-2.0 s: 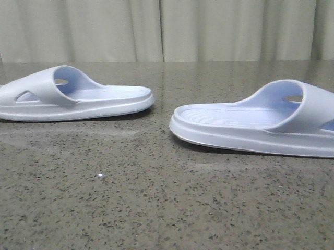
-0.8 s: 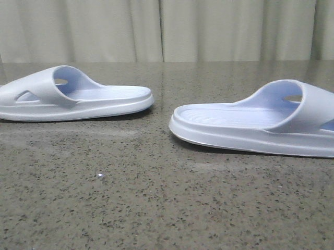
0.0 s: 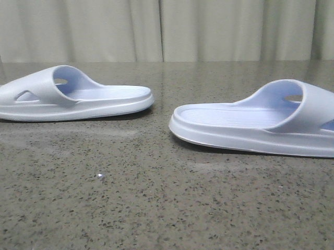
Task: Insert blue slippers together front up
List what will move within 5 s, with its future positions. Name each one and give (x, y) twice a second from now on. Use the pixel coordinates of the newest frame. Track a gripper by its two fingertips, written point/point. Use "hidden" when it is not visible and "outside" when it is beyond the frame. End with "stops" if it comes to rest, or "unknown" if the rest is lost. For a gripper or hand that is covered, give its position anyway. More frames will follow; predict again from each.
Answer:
pale blue slipper: (264, 122) (264, 122) (264, 122) (264, 122) (264, 122) (263, 122) (261, 121) (260, 121) (260, 120) (259, 120) (261, 101)

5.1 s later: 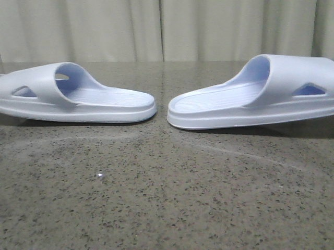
pale blue slipper: (72, 97) (74, 70) (76, 48) (77, 48) (76, 46) (75, 50) (70, 70) (68, 67) (73, 58) (77, 55) (73, 75)
pale blue slipper: (261, 95) (245, 53) (229, 21) (213, 30) (187, 34) (149, 37) (126, 54) (115, 57) (122, 44) (132, 45) (126, 64)
right gripper: outside outside (318, 7)/(324, 21) (288, 18)/(296, 30) (262, 26)/(271, 38) (223, 34)/(231, 46) (193, 46)/(201, 56) (176, 53)/(184, 62) (185, 38)/(193, 51) (233, 20)/(238, 36) (258, 18)/(262, 32)

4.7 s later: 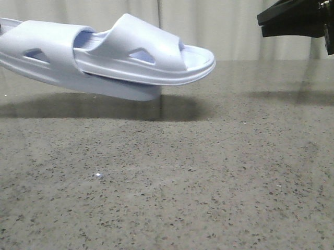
pale blue slipper: (75, 61) (72, 85) (73, 95) stops
pale blue slipper: (131, 56) (122, 71) (124, 74) (121, 71) (121, 71) (121, 72) stops

